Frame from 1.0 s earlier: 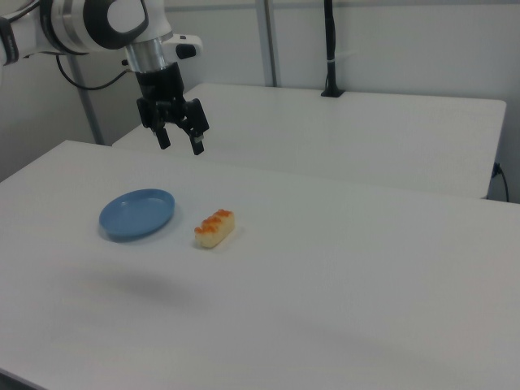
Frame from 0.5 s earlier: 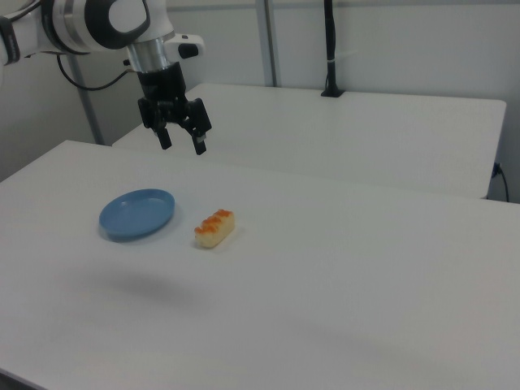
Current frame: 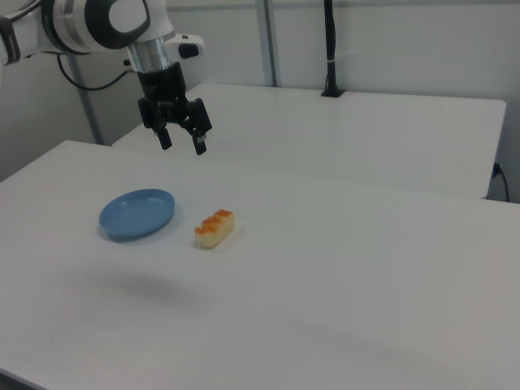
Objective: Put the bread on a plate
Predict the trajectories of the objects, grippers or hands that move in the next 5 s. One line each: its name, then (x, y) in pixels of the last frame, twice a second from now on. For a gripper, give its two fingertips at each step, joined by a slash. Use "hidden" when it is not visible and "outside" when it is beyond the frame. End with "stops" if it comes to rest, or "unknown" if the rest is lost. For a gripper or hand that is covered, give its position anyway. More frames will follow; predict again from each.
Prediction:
bread roll with orange top: (214, 228) (214, 228) (214, 228) (214, 228) (214, 228) (213, 228) (194, 223) (167, 214) (145, 207) stops
gripper: (203, 153)/(171, 148) (206, 152)/(174, 147) (219, 161)/(188, 156) (230, 203)/(202, 197) (229, 224)/(204, 216) (226, 234)/(207, 227) (213, 213)/(198, 208) (157, 195)/(142, 190) (152, 208)/(136, 203) (153, 189)/(132, 181) (156, 212)/(138, 202)

